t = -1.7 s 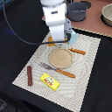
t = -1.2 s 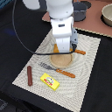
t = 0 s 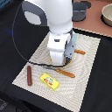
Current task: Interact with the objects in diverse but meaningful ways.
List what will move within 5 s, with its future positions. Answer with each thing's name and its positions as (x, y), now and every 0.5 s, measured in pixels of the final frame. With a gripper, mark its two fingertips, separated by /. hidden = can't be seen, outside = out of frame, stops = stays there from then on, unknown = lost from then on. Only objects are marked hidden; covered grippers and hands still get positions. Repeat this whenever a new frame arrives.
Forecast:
gripper: (63, 59)/(66, 51) (63, 60)/(71, 49) (51, 59)/(64, 49) (43, 66)/(58, 55) (46, 74)/(60, 62) (44, 80)/(57, 68) (42, 85)/(55, 73) (44, 87)/(56, 76) (48, 86)/(54, 81) (52, 84)/(58, 79) (52, 74)/(59, 67)

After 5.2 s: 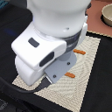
yellow butter box: hidden (48, 60) (43, 49) (40, 41) (40, 36) (40, 31) (40, 28) (39, 29) (39, 30) (37, 32) (36, 35)
gripper: (51, 69)/(59, 63) (47, 62)/(54, 56) (42, 52)/(49, 46) (40, 43)/(46, 38) (39, 37)/(45, 32) (40, 32)/(45, 28) (40, 30)/(45, 25) (40, 28)/(44, 24) (39, 31)/(43, 28) (37, 34)/(41, 30) (36, 36)/(39, 32)

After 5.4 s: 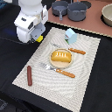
yellow butter box: (34, 36) (34, 39) (33, 42) (32, 42) (32, 42) (32, 42) (32, 42) hidden hidden (32, 42) (32, 42)
gripper: (35, 38)/(38, 34) (33, 41)/(37, 37) (32, 44)/(36, 40) (32, 43)/(38, 37) (30, 37)/(39, 28) (31, 39)/(41, 30) (31, 47)/(43, 37) (32, 59)/(45, 48) (29, 69)/(43, 58) (21, 70)/(38, 62) (20, 70)/(37, 65)

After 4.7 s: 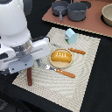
brown toy sausage: (30, 76) (30, 76) (30, 76) (30, 76) (29, 76) (30, 76) (31, 76) (35, 73) (46, 72) (56, 74) (59, 78)
gripper: (20, 70)/(37, 63) (20, 70)/(37, 65) (19, 72)/(36, 67) (19, 72)/(36, 68) (24, 72)/(32, 69) (26, 71)/(29, 70) (28, 72)/(31, 71) (31, 68)/(35, 67) (41, 66)/(45, 65) (51, 68)/(55, 67) (57, 73)/(61, 71)

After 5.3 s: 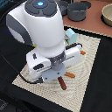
brown toy sausage: (61, 80) (57, 82) (56, 83) (56, 83) (56, 83) (55, 84) (57, 83) (59, 74) (58, 74) (52, 80) (51, 82)
gripper: (56, 74)/(59, 73) (54, 75)/(57, 74) (49, 79)/(53, 78) (52, 78)/(55, 76) (52, 77)/(55, 76) (51, 78)/(54, 76) (52, 76)/(56, 75) (55, 67)/(58, 65) (53, 68)/(57, 67) (48, 74)/(52, 72) (45, 78)/(48, 77)

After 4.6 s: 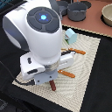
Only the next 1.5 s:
brown toy sausage: (51, 81) (51, 83) (50, 84) (49, 85)
gripper: (47, 75)/(51, 73) (45, 78)/(48, 77) stops

